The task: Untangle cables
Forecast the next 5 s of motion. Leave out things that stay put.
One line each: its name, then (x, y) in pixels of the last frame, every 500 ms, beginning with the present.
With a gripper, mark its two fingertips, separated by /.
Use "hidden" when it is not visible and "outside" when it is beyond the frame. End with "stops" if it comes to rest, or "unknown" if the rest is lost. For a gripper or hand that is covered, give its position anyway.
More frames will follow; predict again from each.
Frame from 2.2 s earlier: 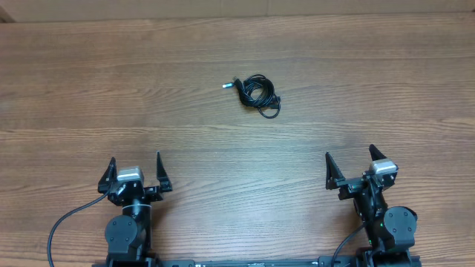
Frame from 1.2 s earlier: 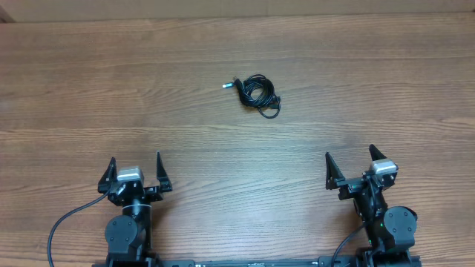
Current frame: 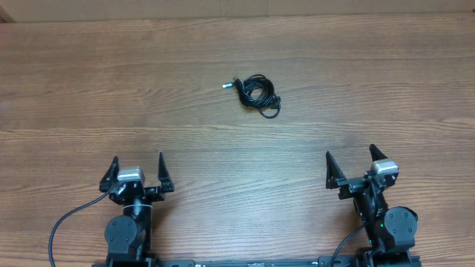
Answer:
tangled black cables: (257, 93) (257, 93) (257, 93) (257, 93) (257, 93) (257, 93) (249, 101) (248, 117) (248, 135) (249, 139) (250, 140)
robot's left gripper: (119, 158)/(160, 154) (123, 161)/(164, 159) (133, 152)/(173, 152) (140, 144)/(179, 144) (143, 141)/(180, 137) (144, 140)/(181, 136) (145, 141)/(182, 136) (163, 130)/(197, 127) (204, 123)/(232, 126) (229, 126)/(255, 131) (222, 129)/(250, 134)
robot's right gripper: (330, 153)/(369, 146) (332, 153)/(368, 150) (329, 130)/(365, 132) (315, 90)/(348, 95) (274, 83)/(306, 80) (256, 90)/(280, 92) (261, 107)/(262, 107) (251, 121)/(251, 121) (261, 139)/(261, 139) (265, 139)/(267, 140) (270, 142)/(273, 143)

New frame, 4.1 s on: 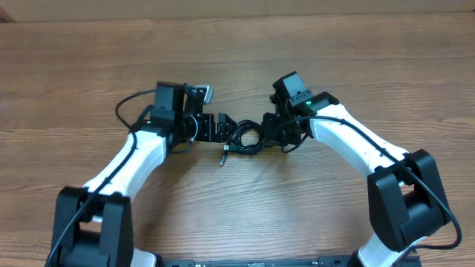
robot's left gripper: (209, 123)/(236, 126) (231, 127)/(257, 133) (221, 128)/(249, 133) (222, 128)/(250, 134) (223, 125)/(252, 132) (224, 121)/(253, 132) (237, 128)/(239, 128) (237, 119)/(237, 119) (245, 127)/(245, 127) (239, 136)/(239, 136) (240, 135)/(240, 135)
robot's right gripper: (263, 140)/(263, 140) (266, 140)/(268, 141) (269, 142)/(274, 143) (266, 140)/(277, 142) (266, 140)/(277, 142) (268, 143)/(278, 144) (266, 142)/(280, 145) (262, 135)/(277, 138) (260, 124)/(268, 125) (279, 138)/(279, 138) (252, 143)/(266, 147)

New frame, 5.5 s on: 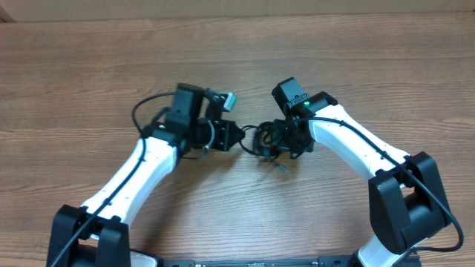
tangled black cables: (269, 141) (267, 141) (264, 140) (260, 141) (255, 142) (250, 143) (249, 143) (250, 140) (246, 134) (240, 127) (242, 122)
robot's left gripper: (243, 134)/(243, 134) (221, 127)/(221, 127) (179, 99)/(179, 99) (200, 109)/(204, 108) (223, 123)/(229, 123) (247, 129)/(256, 130) (268, 141)/(275, 140) (254, 133)/(263, 133) (226, 140)/(231, 139) (243, 117)/(245, 117) (243, 109)/(257, 112)
robot's right gripper: (281, 147)/(286, 148) (283, 141)/(285, 141) (290, 147)/(291, 147) (247, 147)/(261, 146) (262, 135)/(283, 135) (307, 117)/(333, 126) stops

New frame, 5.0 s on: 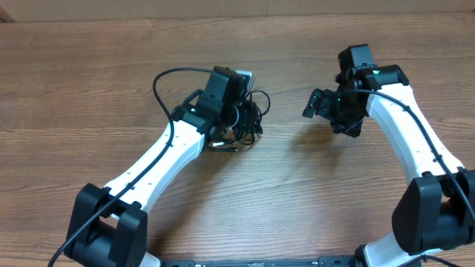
tangled black cables: (242, 122) (242, 122) (242, 122) (244, 118) (257, 116) (260, 111) (262, 106) (269, 112) (271, 115) (258, 126) (246, 138)
robot's left gripper: (243, 109)/(257, 112) (244, 116)/(258, 113) (244, 110)/(257, 106) (247, 108)/(248, 108) (261, 107)/(261, 107) (268, 106)/(268, 106) (266, 100)/(266, 100) (239, 107)/(239, 106) (187, 100)/(187, 100) (176, 103)/(189, 98) (213, 116)/(232, 116)
robot's right gripper: (306, 115)/(335, 129) (306, 115)/(335, 129) (306, 116)/(335, 129) (306, 116)/(335, 130) (288, 116)/(315, 126) (286, 108)/(299, 114) (278, 115)/(292, 120) (311, 123)/(311, 123) (347, 126)/(348, 127) (293, 129)/(294, 129) (294, 126)/(305, 128)

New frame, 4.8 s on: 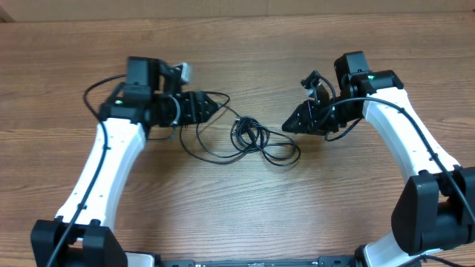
tangled black cables: (246, 138) (246, 138) (246, 139) (246, 142) (248, 139) (252, 133) (258, 135) (265, 140) (272, 144) stops
robot's left gripper: (199, 111)/(218, 108) (226, 121)/(245, 123) (233, 131)/(244, 132) (242, 137)/(243, 137) (253, 112)/(253, 112) (254, 116)/(254, 116) (250, 118)/(250, 118) (204, 98)/(204, 98) (235, 111)/(250, 113) (264, 132)/(277, 136) (277, 137)/(278, 137)
robot's right gripper: (286, 129)/(293, 129) (299, 126)/(312, 129) (299, 126)/(312, 129) (298, 126)/(313, 129) (285, 121)/(301, 125) (261, 121)/(277, 121) (274, 123)/(283, 124) (301, 117)/(314, 121) (296, 124)/(319, 131) (302, 121)/(330, 133) (301, 122)/(330, 135)

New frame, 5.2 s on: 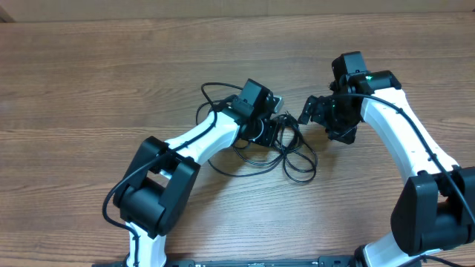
tangled black cables: (271, 145) (261, 138) (253, 132) (255, 131) (261, 131) (270, 140) (270, 140) (270, 140) (278, 147) (273, 136) (268, 128)
robot's left gripper: (276, 136)/(276, 136) (272, 106)/(272, 106) (267, 115)/(267, 115) (264, 113)/(264, 113) (243, 99)/(243, 99) (213, 100)/(217, 100) (239, 110)/(258, 112) (257, 121)/(275, 126) (273, 136)/(278, 138) (268, 110)/(268, 110) (271, 102)/(271, 102)
robot's right gripper: (301, 123)/(330, 136) (280, 126)/(307, 134) (267, 120)/(285, 123) (261, 123)/(278, 125) (288, 124)/(288, 124) (272, 125)/(275, 126) (307, 123)/(322, 128) (315, 124)/(331, 131) (315, 124)/(331, 131) (303, 125)/(320, 132) (277, 120)/(294, 125)

